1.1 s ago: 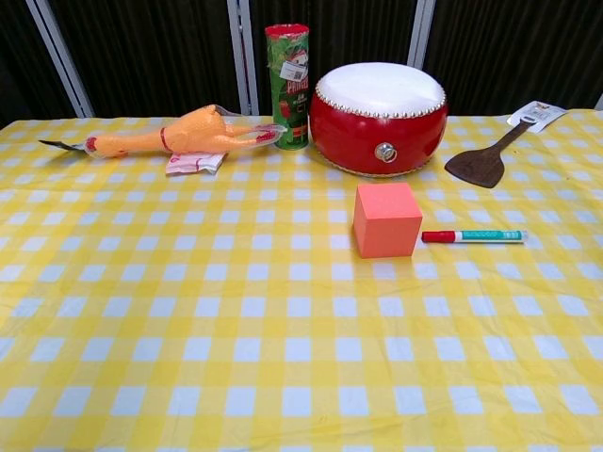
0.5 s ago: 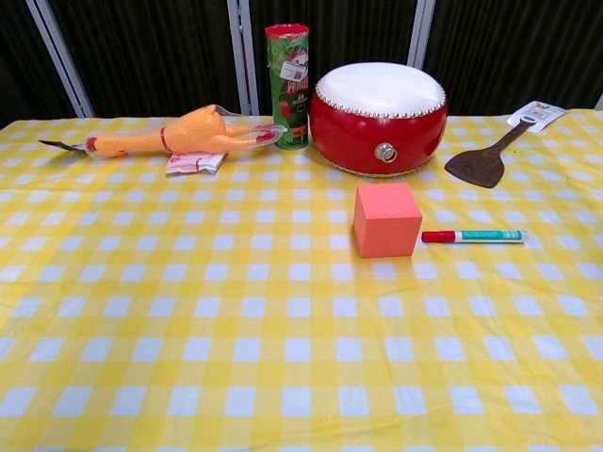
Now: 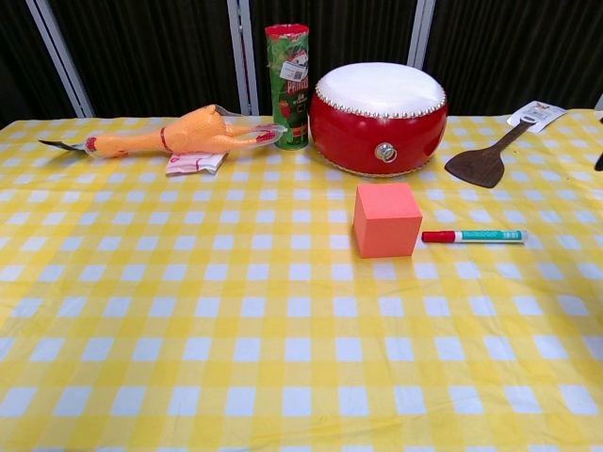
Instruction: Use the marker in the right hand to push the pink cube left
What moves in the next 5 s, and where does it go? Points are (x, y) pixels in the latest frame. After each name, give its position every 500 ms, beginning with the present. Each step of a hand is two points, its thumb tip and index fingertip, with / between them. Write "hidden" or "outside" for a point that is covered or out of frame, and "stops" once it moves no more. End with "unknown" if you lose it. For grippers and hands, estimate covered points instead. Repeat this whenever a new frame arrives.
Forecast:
pink cube: (386, 220) (386, 220) (386, 220) (386, 220) (386, 220) (386, 220) (386, 220) (386, 220) (386, 220) (359, 223) (343, 225)
green marker with red cap: (474, 236) (474, 236) (474, 236) (474, 236) (471, 237) (474, 222) (483, 202) (485, 204) (472, 213) (441, 220) (430, 222)
right robot hand: (601, 229)/(596, 169) (521, 230)/(498, 184) (496, 237)/(479, 199) (488, 246)/(476, 214) (477, 249)/(474, 230) (477, 232)/(478, 218) (487, 212)/(487, 197) (489, 213)/(488, 198) (474, 222)/(472, 208) (444, 229)/(441, 214) (435, 231)/(433, 216)

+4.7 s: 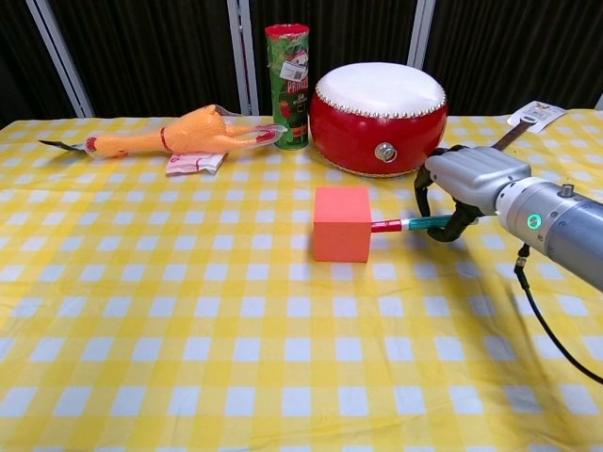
pink cube: (342, 224) (343, 225) (321, 229) (299, 233) (295, 234) (275, 236) (235, 236) (227, 235) stops
green marker with red cap: (424, 223) (434, 222) (409, 224) (391, 224) (400, 228) (363, 236) (309, 247) (311, 241) (343, 234) (391, 216) (452, 212)
right robot hand: (429, 232)/(426, 217) (439, 230)/(437, 216) (415, 232)/(413, 217) (397, 233)/(396, 218) (405, 237)/(404, 221) (372, 244)/(369, 229) (321, 256)/(318, 241) (322, 251)/(321, 234) (353, 243)/(352, 228) (399, 225)/(397, 210) (459, 222)/(457, 206)

